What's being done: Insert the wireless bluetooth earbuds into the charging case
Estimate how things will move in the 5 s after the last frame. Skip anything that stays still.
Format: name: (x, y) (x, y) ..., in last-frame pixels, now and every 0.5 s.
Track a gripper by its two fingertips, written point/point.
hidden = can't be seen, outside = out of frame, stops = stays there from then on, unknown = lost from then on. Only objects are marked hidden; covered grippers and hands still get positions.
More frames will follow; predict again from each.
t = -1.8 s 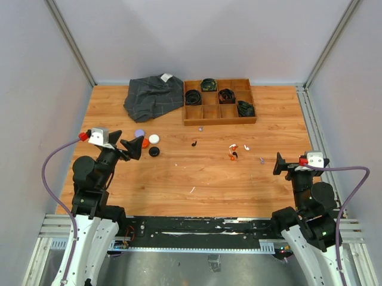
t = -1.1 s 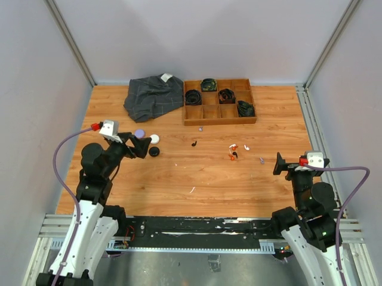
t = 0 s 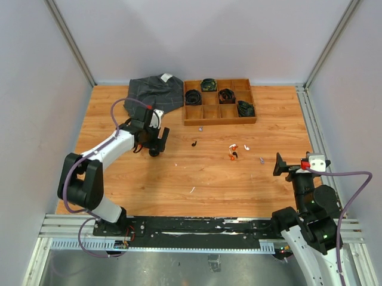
round black charging case: (154, 151) (154, 151) (155, 152) (155, 153) hidden (193, 158) (200, 157) (202, 157) (204, 157) (205, 158) (207, 158)
robot's left gripper: (147, 144)/(164, 148) (147, 150)/(161, 156) (150, 150)/(160, 155) (158, 152)/(167, 155) (176, 152)/(185, 157) (190, 151)/(198, 158) (200, 150)/(207, 160) (202, 151)/(209, 161) (203, 152)/(210, 162) (204, 152)/(211, 162) (200, 153)/(210, 168)
robot's right gripper: (278, 152)/(306, 151) (276, 153)/(303, 150) (274, 153)/(302, 150) (265, 155)/(291, 149) (245, 160)/(265, 148) (225, 159)/(239, 148) (212, 160)/(224, 152) (207, 158)/(217, 151) (206, 158)/(214, 152) (204, 158)/(208, 155) (208, 157)/(210, 154)

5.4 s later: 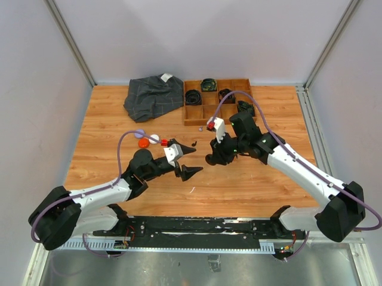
round black charging case: (211, 159) (202, 170) (200, 172) (198, 172) (196, 171) (197, 171) (197, 171) (197, 166) (188, 157) (180, 152) (177, 154)
robot's left gripper: (196, 151)/(203, 168) (201, 163)/(202, 179) (202, 170)/(201, 179) (201, 173)/(201, 178) (195, 167)/(196, 172) (196, 166)/(197, 171) (197, 168)/(197, 173) (196, 169)/(197, 173) (188, 160)/(190, 163) (178, 156)/(180, 159) (174, 157)/(176, 160)
robot's right gripper: (210, 161)/(212, 158) (203, 172)/(204, 168) (201, 175)/(202, 171) (201, 175)/(202, 167) (199, 173)/(203, 154) (199, 169)/(204, 150) (202, 166)/(210, 146) (202, 157)/(214, 137) (218, 155)/(234, 142) (233, 152)/(248, 147) (235, 152)/(244, 149)

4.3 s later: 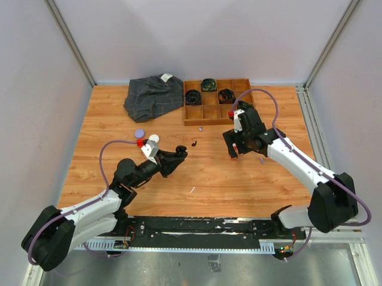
black earbud: (235, 154) (235, 154) (235, 154) (235, 154) (236, 154) (227, 159) (218, 167) (217, 172) stops
robot's right gripper: (230, 152)/(246, 145) (235, 151)/(246, 148) (234, 154)/(241, 152) (233, 154)/(238, 154) (234, 155)/(238, 154) (225, 153)/(228, 152) (214, 171)/(217, 169) (213, 171)/(219, 166) (213, 173)/(219, 168) stops

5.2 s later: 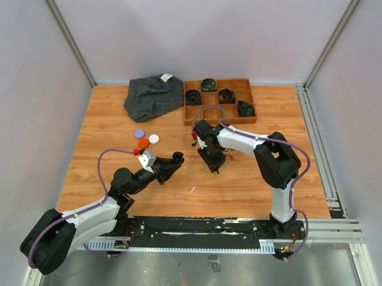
robot's right gripper: (212, 172)/(216, 169) (214, 172)/(217, 170) (208, 158)/(211, 156) (203, 143)/(206, 140) (194, 146)/(195, 142) (186, 153)/(187, 148) (183, 158)/(183, 154) (183, 160)/(183, 155) (181, 160)/(182, 156) stops

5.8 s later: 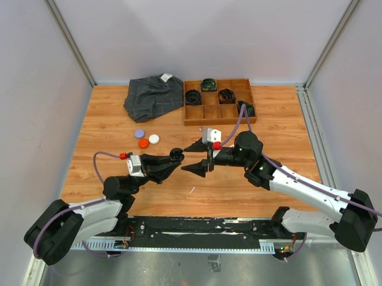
round black charging case: (177, 155) (175, 153) (174, 152) (174, 151) (170, 148) (163, 143) (159, 143) stops
robot's left gripper: (178, 157)/(180, 161) (175, 152)/(177, 156) (175, 152)/(177, 156) (175, 153)/(178, 158) (173, 150)/(175, 153) (164, 145)/(168, 147) (160, 146)/(163, 147) stops
robot's right gripper: (181, 167)/(183, 151) (177, 162)/(186, 144) (175, 157)/(186, 140) (180, 152)/(192, 137) (184, 149)/(195, 135) (190, 146)/(199, 135) (189, 144)/(194, 135) (190, 150)/(194, 143) (192, 148)/(195, 143) (196, 146)/(197, 143) (203, 150)/(205, 148)

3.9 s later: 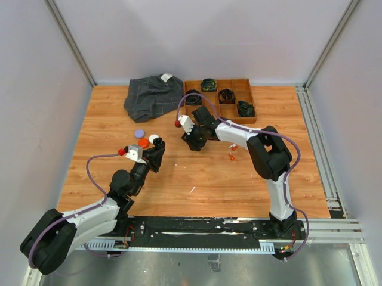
black earbud: hidden hidden hidden (196, 144) hidden hidden (215, 162) (217, 165) hidden hidden (214, 168)
robot's right gripper: (192, 149)/(195, 143) (194, 146)/(196, 143) (201, 148)/(203, 147) (200, 151)/(204, 146) (194, 146)/(197, 142) (196, 145)/(198, 143) (211, 159)/(213, 157) (213, 167)/(218, 163) (211, 175)/(216, 171) (210, 164)/(215, 160) (212, 167)/(217, 164)

